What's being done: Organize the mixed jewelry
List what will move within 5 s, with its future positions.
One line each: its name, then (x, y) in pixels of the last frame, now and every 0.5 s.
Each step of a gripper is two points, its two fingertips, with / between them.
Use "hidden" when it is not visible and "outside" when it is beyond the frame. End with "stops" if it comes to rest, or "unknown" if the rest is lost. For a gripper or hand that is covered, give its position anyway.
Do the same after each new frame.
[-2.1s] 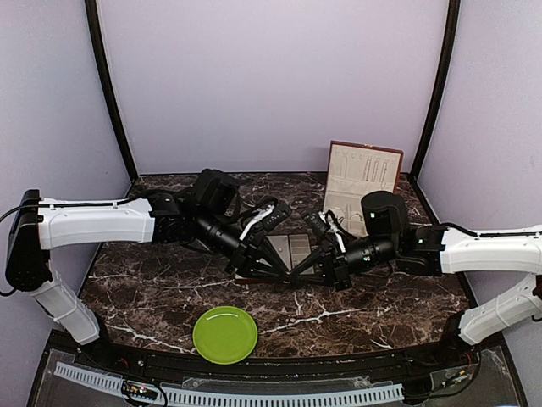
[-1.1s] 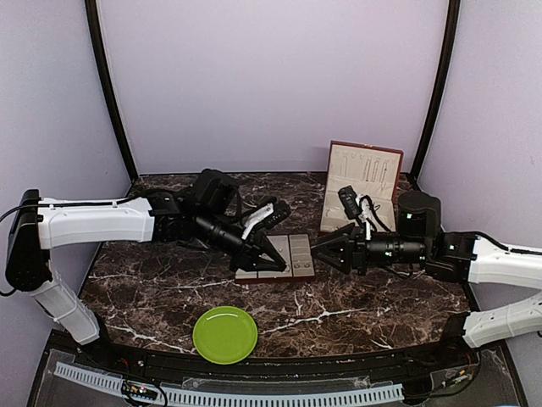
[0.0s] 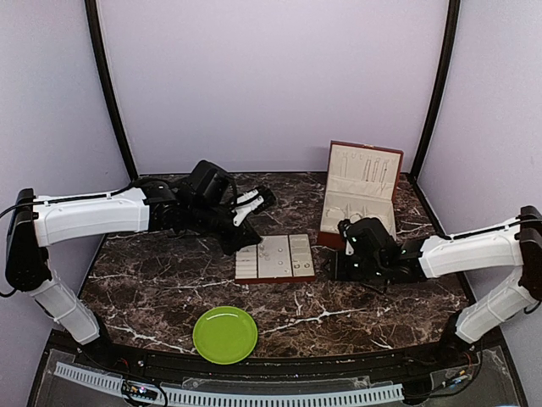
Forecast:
beige jewelry tray: (274, 259) (274, 259) (274, 259) (275, 263) (276, 274) (276, 286) (275, 291) stops
gold ring: (307, 265) (307, 265) (307, 265) (308, 266) (311, 269) (311, 274) stops
robot's left gripper: (258, 238)/(259, 241) (257, 239)/(259, 241) (257, 239)/(259, 241) (257, 239)/(259, 241) (258, 240)/(259, 242) (259, 245)/(260, 247) (243, 276)/(245, 278) (242, 289)/(243, 292) (241, 288)/(242, 291) (242, 292)/(244, 294) (243, 294)/(244, 296)
robot's right gripper: (322, 266)/(333, 267) (311, 269)/(319, 269) (311, 271)/(317, 271) (311, 270)/(315, 270) (318, 271)/(319, 270) (319, 278)/(319, 277) (316, 274)/(326, 266) (326, 266)/(339, 259) stops

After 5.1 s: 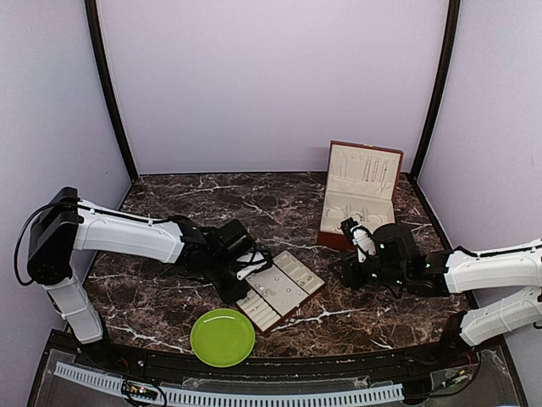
robot's left gripper: (243, 294)/(244, 296) (243, 294)/(244, 297) (239, 280)/(247, 293) (242, 281)/(245, 286) (241, 290)/(242, 292) (241, 290)/(242, 292) (244, 289)/(246, 292) (242, 293)/(244, 295) (242, 294)/(243, 295) (240, 289)/(244, 296) (230, 258)/(241, 268)
robot's right gripper: (330, 266)/(342, 259) (330, 265)/(343, 258) (331, 264)/(344, 258) (331, 264)/(344, 258) (331, 266)/(344, 259) (331, 266)/(344, 259) (332, 266)/(345, 260) (332, 267)/(345, 260) (332, 267)/(345, 260) (333, 265)/(346, 258) (340, 256)/(354, 250)

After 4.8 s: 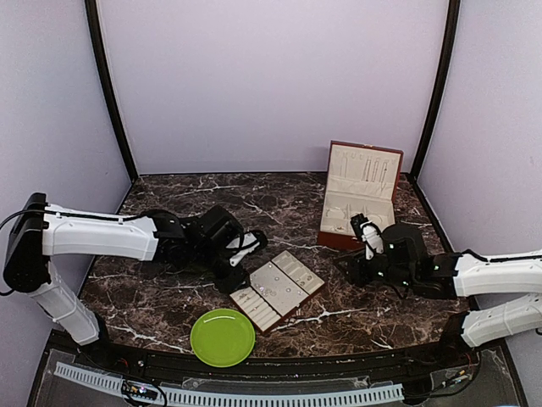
beige jewelry tray: (275, 291) (275, 291) (275, 291) (275, 291) (275, 291) (275, 291) (275, 291) (274, 291) (269, 288) (264, 287) (264, 287)
robot's left gripper: (238, 272)/(248, 284) (214, 258)/(221, 264) (210, 277)/(215, 280) (213, 282)/(217, 285) (215, 283)/(216, 284) (216, 282)/(216, 282) (212, 268)/(213, 269) (212, 264)/(213, 264) (214, 265)/(215, 265) (230, 266)/(231, 266) (255, 269)/(255, 269)
robot's right gripper: (335, 261)/(348, 255) (342, 254)/(356, 250) (342, 254)/(356, 251) (344, 257)/(358, 253) (345, 258)/(360, 255) (340, 273)/(354, 271) (322, 287)/(338, 288) (308, 285)/(322, 287) (291, 266)/(304, 269) (300, 248)/(316, 250) (280, 268)/(293, 268)

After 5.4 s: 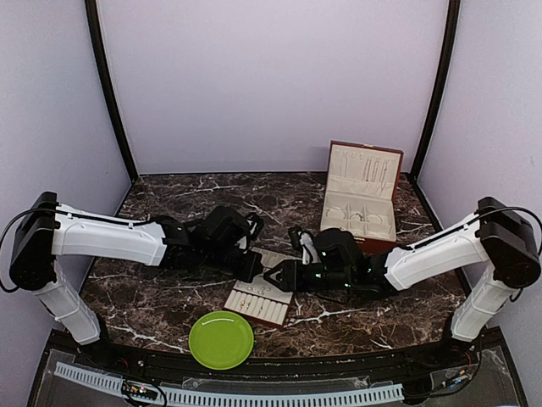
robot's right gripper: (265, 277)/(277, 277) (259, 270)/(268, 271) (260, 272)/(266, 273) (270, 271)/(277, 271) (298, 266)/(306, 266) (302, 270)/(310, 270) (304, 272)/(312, 273) (304, 272)/(312, 272) (300, 268)/(308, 268) (290, 259)/(297, 259) (279, 260)/(288, 261)

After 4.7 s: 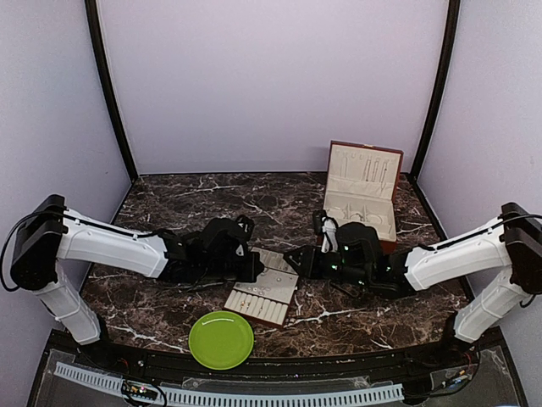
gold ring: (266, 269) hidden hidden (267, 281) (267, 281) (267, 281) (267, 281) hidden hidden hidden hidden
robot's left gripper: (262, 267)/(262, 267) (264, 264)/(264, 264) (265, 262)/(265, 262) (265, 263)/(265, 263) (257, 262)/(265, 262) (251, 261)/(260, 262) (247, 270)/(256, 271) (223, 229)/(237, 232) stops
robot's right gripper: (285, 255)/(293, 256) (274, 259)/(284, 259) (267, 260)/(277, 260) (268, 262)/(271, 262) (274, 259)/(274, 259) (287, 252)/(287, 252) (274, 265)/(280, 263) (264, 275)/(272, 273) (268, 277)/(274, 276) (267, 278)/(269, 278) (275, 273)/(275, 273)

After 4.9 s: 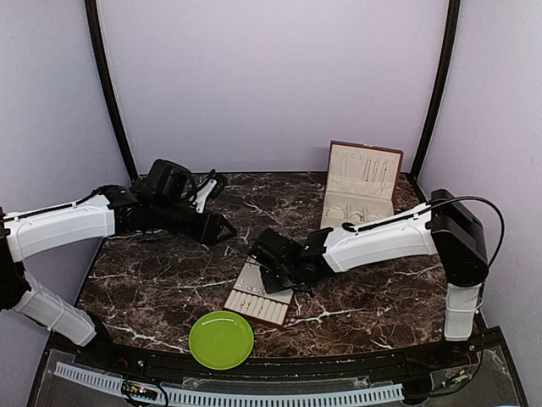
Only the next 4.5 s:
robot's left gripper: (223, 228)/(235, 233) (243, 229)/(254, 233) (263, 247)/(271, 249) (267, 253)/(271, 253) (269, 255)/(270, 255) (264, 253)/(264, 253) (257, 231)/(257, 231) (254, 226)/(254, 226) stops
robot's right gripper: (275, 277)/(275, 277) (282, 251)/(282, 251) (278, 247)/(279, 246) (274, 250)/(275, 250) (273, 252)/(273, 251) (272, 250)/(287, 243) (277, 238)/(290, 234) (265, 233)/(270, 229) (258, 229)/(261, 227) (259, 227)/(259, 227)

